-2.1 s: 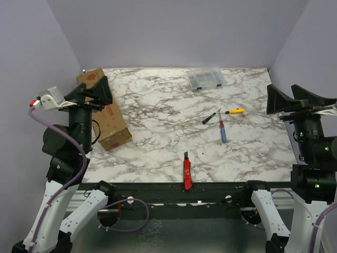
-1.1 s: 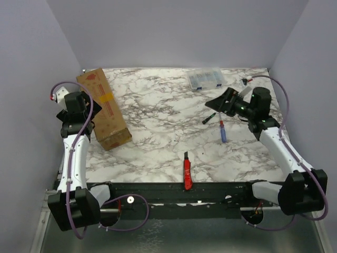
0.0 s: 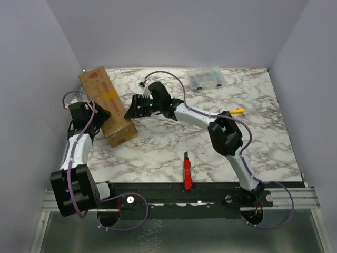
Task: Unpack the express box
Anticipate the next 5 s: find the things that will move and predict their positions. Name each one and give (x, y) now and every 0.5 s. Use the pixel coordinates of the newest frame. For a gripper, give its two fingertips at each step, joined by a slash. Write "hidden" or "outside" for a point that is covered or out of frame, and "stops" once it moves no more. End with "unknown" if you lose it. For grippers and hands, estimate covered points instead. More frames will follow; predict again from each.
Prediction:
taped cardboard box: (108, 106) (142, 104) (156, 106) (156, 108) (153, 111) (153, 111) (152, 111) (149, 106) (149, 103) (147, 105) (150, 106)
robot's left gripper: (100, 122)/(109, 112) (129, 118)/(139, 112) (142, 122)/(151, 116) (137, 125)/(146, 117) (132, 128)/(143, 120) (131, 115)/(141, 110) (136, 116)/(140, 113) (134, 113)/(137, 110) (131, 129)/(134, 126) (120, 123)/(131, 116) (136, 110)/(147, 106)
robot's right gripper: (124, 118)/(133, 117) (146, 126)/(156, 124) (156, 130)/(167, 127) (150, 129)/(161, 126) (154, 111)/(169, 109) (164, 115)/(175, 117) (153, 116)/(162, 118) (135, 108)/(143, 109) (162, 104)/(172, 106) (164, 116)/(175, 116) (152, 128)/(160, 127)

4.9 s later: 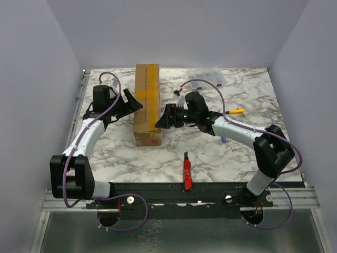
taped cardboard box: (147, 105) (161, 111) (161, 111) (161, 111) (160, 112) (157, 114) (154, 115) stops
robot's left gripper: (131, 111)/(142, 105) (139, 111)/(150, 109) (134, 109)/(147, 108) (133, 108)/(146, 107) (140, 108)/(152, 109) stops
robot's right gripper: (155, 126)/(163, 125) (143, 137)/(152, 133) (159, 123)/(173, 120) (190, 83)/(204, 87) (190, 74)/(200, 79) (186, 83)/(192, 88) (202, 86)/(217, 89) (188, 157)/(206, 156) (179, 176)/(197, 173) (180, 175)/(191, 174) (183, 173)/(189, 172)

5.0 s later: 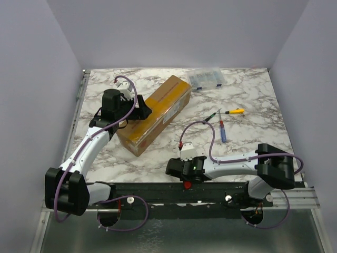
taped cardboard box: (154, 115) (154, 115) (154, 115) (154, 115) (154, 115) (154, 115) (154, 115) (154, 115) (152, 116) (145, 116) (145, 116)
red utility knife: (186, 171) (182, 158) (176, 140) (174, 136) (173, 134) (174, 134) (179, 132) (191, 124) (172, 120) (172, 123) (174, 153)
robot's left gripper: (139, 110)/(152, 110) (128, 108)/(141, 106) (148, 112)/(156, 109) (167, 126)/(173, 124) (176, 128)/(177, 127) (177, 127)/(178, 126) (169, 121)/(179, 118) (118, 116)/(134, 109) (127, 131)/(139, 125) (132, 132)/(144, 127) (139, 115)/(143, 114)
robot's right gripper: (183, 173)/(189, 172) (181, 165)/(186, 162) (175, 146)/(181, 143) (172, 143)/(178, 139) (168, 142)/(177, 137) (166, 142)/(180, 135) (175, 138)/(182, 135) (186, 128)/(193, 128) (166, 125)/(172, 125) (167, 128)/(174, 126) (175, 159)/(180, 154)

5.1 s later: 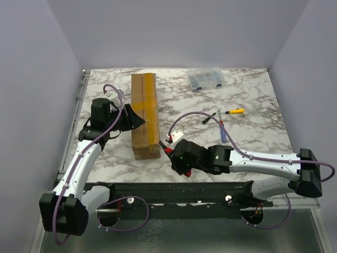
red utility knife: (175, 159) (171, 162) (168, 165) (167, 164) (166, 164) (166, 164) (165, 164) (164, 163) (164, 162) (176, 157) (172, 155)
robot's left gripper: (139, 121)/(144, 120) (129, 130)/(140, 128) (130, 134)/(137, 130) (131, 132)/(137, 129) (132, 132)/(137, 129) (129, 129)/(136, 127) (144, 129)/(144, 129) (144, 136)/(144, 136) (141, 134)/(141, 134) stops
robot's right gripper: (173, 165)/(179, 160) (168, 171)/(174, 166) (167, 173)/(173, 167) (166, 170)/(172, 165) (167, 170)/(173, 164) (169, 169)/(175, 164) (168, 167)/(175, 163) (167, 166)/(174, 162) (168, 165)/(175, 161) (182, 161)/(189, 158) (170, 163)/(175, 157)

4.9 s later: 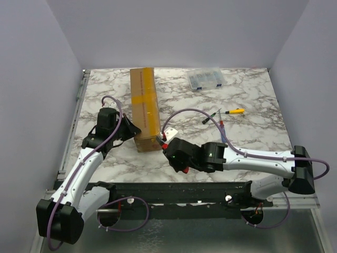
taped cardboard box: (145, 110) (145, 110) (145, 110) (145, 110) (145, 110) (145, 110) (145, 111) (145, 111) (146, 107) (152, 107) (153, 112)
red utility knife: (173, 155) (167, 155) (170, 154) (170, 154) (171, 153) (173, 152) (189, 151) (184, 131) (164, 134) (174, 128) (185, 121)
robot's left gripper: (140, 131)/(140, 131) (140, 131)/(140, 131) (140, 131)/(140, 131) (140, 131)/(140, 131) (140, 131)/(140, 131) (140, 131)/(140, 131) (139, 131)/(139, 131) (133, 114)/(148, 110) (127, 107)/(139, 98) (142, 100)/(152, 96) (138, 77)/(147, 71)
robot's right gripper: (171, 162)/(177, 157) (166, 162)/(172, 157) (171, 160)/(177, 155) (170, 161)/(176, 156) (171, 159)/(177, 154) (174, 157)/(181, 152) (190, 157)/(197, 153) (183, 135)/(190, 133) (162, 135)/(169, 134) (159, 140)/(166, 137) (174, 128)/(181, 127)

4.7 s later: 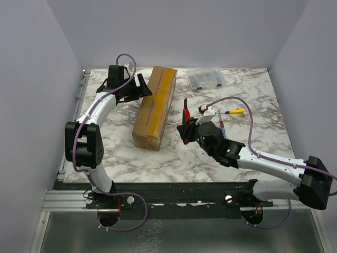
taped cardboard box: (155, 108) (151, 115) (148, 122) (146, 125) (147, 124) (153, 119) (150, 120) (147, 123) (145, 126) (148, 124) (149, 121)
red utility knife: (186, 121) (185, 121) (184, 120) (188, 99) (194, 73) (191, 78) (195, 100) (194, 109) (193, 106) (194, 109) (202, 112)
robot's left gripper: (139, 97)/(151, 93) (147, 81)/(154, 76) (140, 92)/(151, 89) (135, 111)/(148, 110) (115, 144)/(129, 134) (122, 140)/(133, 129) (109, 124)/(125, 115) (101, 106)/(119, 98) (137, 141)/(147, 139) (142, 141)/(153, 139) (141, 132)/(156, 132)
robot's right gripper: (178, 127)/(184, 126) (166, 127)/(173, 126) (152, 137)/(159, 134) (201, 95)/(209, 95) (186, 79)/(192, 78) (184, 85)/(190, 84) (193, 103)/(199, 102) (195, 127)/(201, 127) (189, 107)/(194, 107) (187, 117)/(192, 117) (198, 115)/(204, 114)

